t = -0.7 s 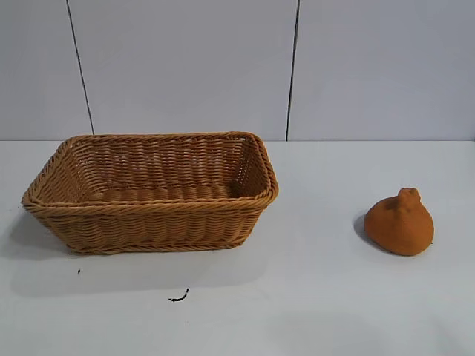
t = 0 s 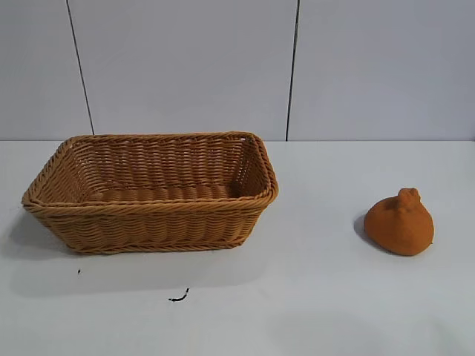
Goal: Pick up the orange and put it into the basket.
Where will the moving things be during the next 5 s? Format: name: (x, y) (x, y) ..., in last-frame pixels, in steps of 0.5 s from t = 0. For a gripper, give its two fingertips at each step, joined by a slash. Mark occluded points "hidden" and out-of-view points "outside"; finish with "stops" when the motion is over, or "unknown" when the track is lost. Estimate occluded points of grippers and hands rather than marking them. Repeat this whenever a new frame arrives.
knob-topped orange: (399, 224) (399, 224) (399, 224) (398, 224) (396, 223) (402, 192) (409, 125) (353, 87) (235, 103) (171, 148) (181, 190)
black robot gripper: outside outside outside outside (377, 220)/(447, 234) (390, 190)/(432, 192) (402, 122)/(429, 114) (344, 83)/(373, 73) (228, 100)/(254, 91) (162, 146)/(189, 140) (155, 175)/(204, 172)

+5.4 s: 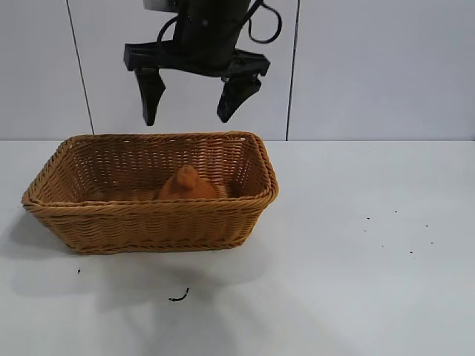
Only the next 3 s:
black robot gripper: (149, 125)/(223, 122) (270, 101)/(337, 100) (368, 96)/(437, 100) (387, 104)/(459, 108) outside outside outside

